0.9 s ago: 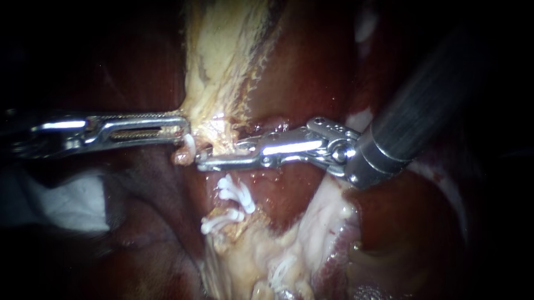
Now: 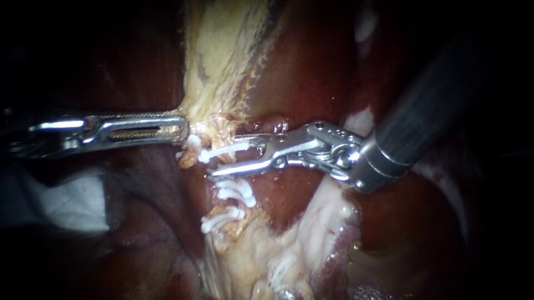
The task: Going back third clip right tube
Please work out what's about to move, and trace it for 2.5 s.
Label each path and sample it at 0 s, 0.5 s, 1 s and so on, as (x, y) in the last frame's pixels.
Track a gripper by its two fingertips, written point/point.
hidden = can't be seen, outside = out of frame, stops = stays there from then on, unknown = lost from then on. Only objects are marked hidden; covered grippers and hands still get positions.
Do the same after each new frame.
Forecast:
white surgical clip: (224, 151) (221, 150) (220, 149) (221, 149) (238, 150) (254, 151)
pale yellow gallbladder: (225, 62) (224, 62) (224, 62) (224, 62) (234, 63) (243, 63)
white surgical clip: (192, 146) (190, 145) (189, 145) (190, 145) (208, 144) (226, 143)
white surgical clip: (237, 185) (233, 182) (233, 182) (234, 182) (245, 183) (256, 184)
white surgical clip: (236, 195) (234, 194) (233, 194) (234, 194) (244, 195) (253, 196)
pair of white surgical clips: (222, 219) (219, 218) (219, 218) (220, 218) (227, 219) (234, 219)
thin tissue tube: (229, 167) (228, 167) (227, 166) (229, 166) (242, 167) (254, 167)
left gripper: (184, 114)/(188, 127) (182, 115)/(185, 128) (181, 115)/(184, 128) (182, 115)/(185, 128) (201, 116)/(205, 128) (221, 117)/(225, 128)
right gripper: (208, 142)/(207, 173) (236, 134)/(239, 176) (292, 147)/(298, 197) (320, 140)/(327, 194) (323, 142)/(330, 196) (326, 144)/(333, 198)

